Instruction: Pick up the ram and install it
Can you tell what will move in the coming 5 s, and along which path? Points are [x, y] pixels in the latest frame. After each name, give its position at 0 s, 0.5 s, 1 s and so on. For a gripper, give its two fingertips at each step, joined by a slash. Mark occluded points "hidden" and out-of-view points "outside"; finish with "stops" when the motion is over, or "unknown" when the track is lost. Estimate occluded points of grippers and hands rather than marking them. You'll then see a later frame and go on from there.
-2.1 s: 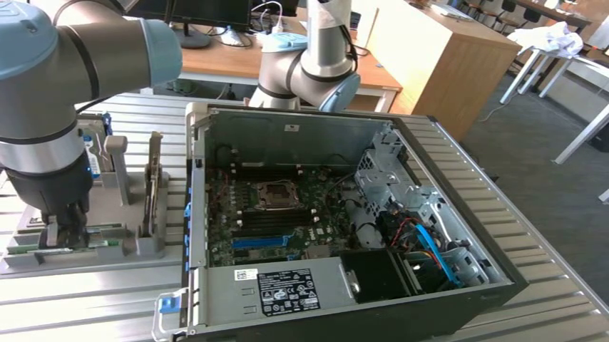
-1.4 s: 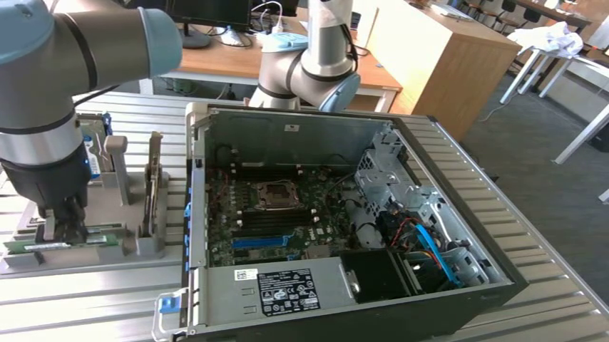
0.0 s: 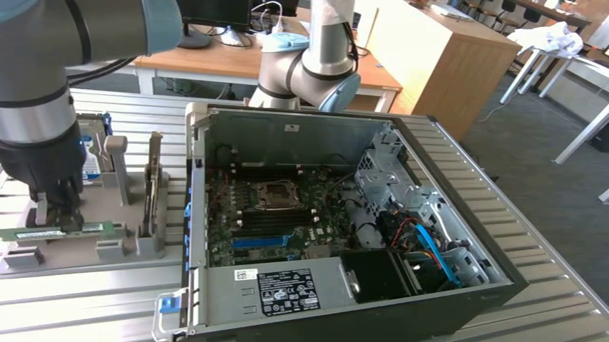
green RAM stick: [55, 231] [54, 227] [53, 225] [51, 222] [50, 219] [48, 215] [46, 212] [44, 208] [42, 202] [39, 196] [37, 190]
gripper: [74, 227]/[74, 228] [72, 223]/[72, 224] [71, 220]/[71, 221] [70, 218]/[70, 219] [70, 217]/[70, 218] [68, 214]/[68, 215] [66, 209]/[66, 210] [65, 204]/[64, 204] [63, 199]/[62, 200] [60, 193]/[60, 194] [58, 187]/[58, 188]

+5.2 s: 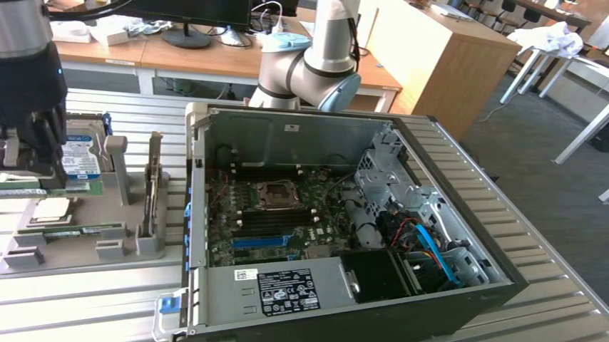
green RAM stick: [36, 188] [33, 182] [30, 175] [28, 168] [26, 163] [25, 158] [23, 154] [22, 149] [22, 146] [25, 146] [32, 146]
gripper: [57, 184]/[57, 185] [54, 177]/[54, 178] [52, 169]/[51, 170] [49, 163]/[49, 163] [46, 156]/[46, 156] [44, 149]/[44, 150] [42, 143]/[41, 144] [41, 141]/[41, 142] [41, 141]/[41, 142] [46, 142]/[46, 142] [56, 142]/[55, 143]

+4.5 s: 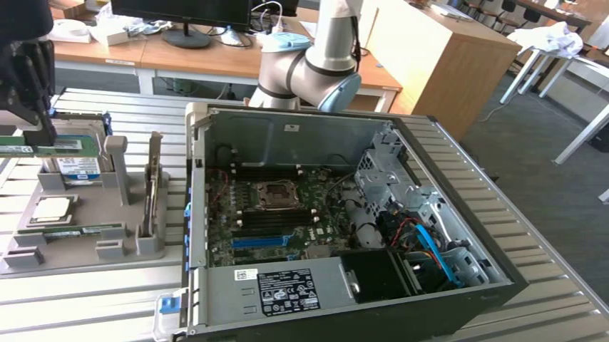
green RAM stick: [25, 146] [32, 146] [39, 146] [48, 146] [55, 147] [62, 147] [69, 147] [79, 148] [87, 148] [95, 148] [101, 148]
gripper: [46, 142]/[46, 142] [56, 142]/[55, 143] [64, 142]/[64, 143] [72, 142]/[71, 143] [79, 143]/[79, 143] [87, 143]/[87, 144] [95, 143]/[95, 144] [103, 143]/[103, 144] [111, 144]/[111, 144] [118, 144]/[118, 144] [125, 144]/[125, 145]

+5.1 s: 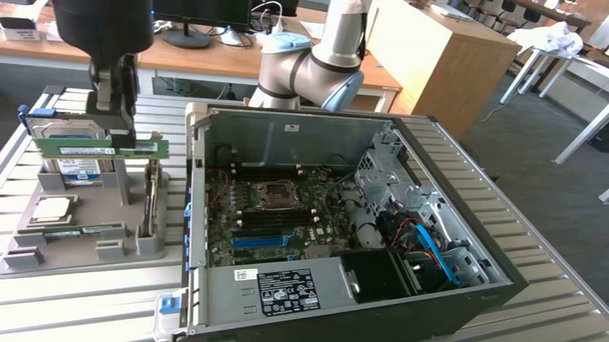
green RAM stick: [103, 148] [111, 148] [120, 149] [128, 149] [136, 149] [143, 149] [151, 149] [161, 150] [170, 151] [180, 151] [189, 151]
gripper: [126, 144]/[126, 145] [135, 144]/[135, 145] [142, 144]/[142, 145] [150, 145]/[150, 145] [156, 145]/[156, 146] [162, 145]/[162, 146] [171, 145]/[171, 146] [179, 146]/[179, 146] [187, 146]/[187, 147] [197, 146]/[197, 147] [206, 147]/[206, 148]

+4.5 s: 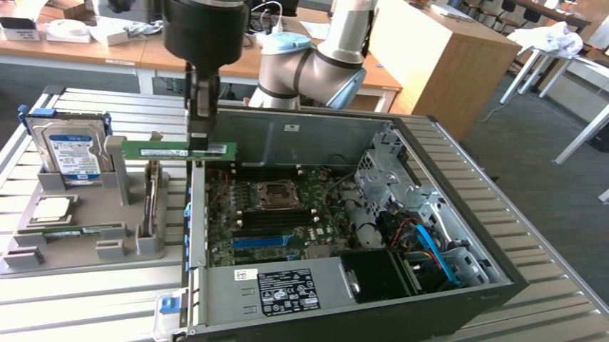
green RAM stick: [180, 151] [189, 151] [198, 152] [207, 152] [217, 152] [229, 153] [242, 153] [254, 153] [263, 154] [271, 155] [280, 155]
gripper: [197, 146]/[197, 147] [206, 147]/[206, 148] [215, 147]/[215, 148] [225, 148]/[225, 148] [236, 148]/[236, 149] [247, 149]/[247, 149] [259, 149]/[259, 150] [269, 150]/[270, 150] [280, 150]/[280, 151] [290, 150]/[290, 151] [298, 151]/[299, 151]

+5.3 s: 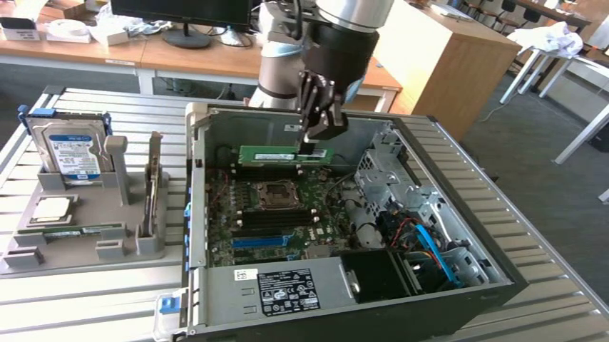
green RAM stick: [285, 156] [289, 156] [293, 155] [297, 155] [296, 151] [294, 145] [292, 140] [291, 136] [290, 136] [289, 139] [289, 142]
gripper: [304, 151]/[305, 152] [314, 151]/[314, 152] [316, 152]/[316, 152] [315, 150]/[315, 151] [313, 147]/[314, 147] [311, 141]/[311, 142] [308, 135]/[309, 136] [307, 132]/[307, 132] [307, 132]/[307, 132] [306, 135]/[306, 135] [305, 138]/[306, 139]

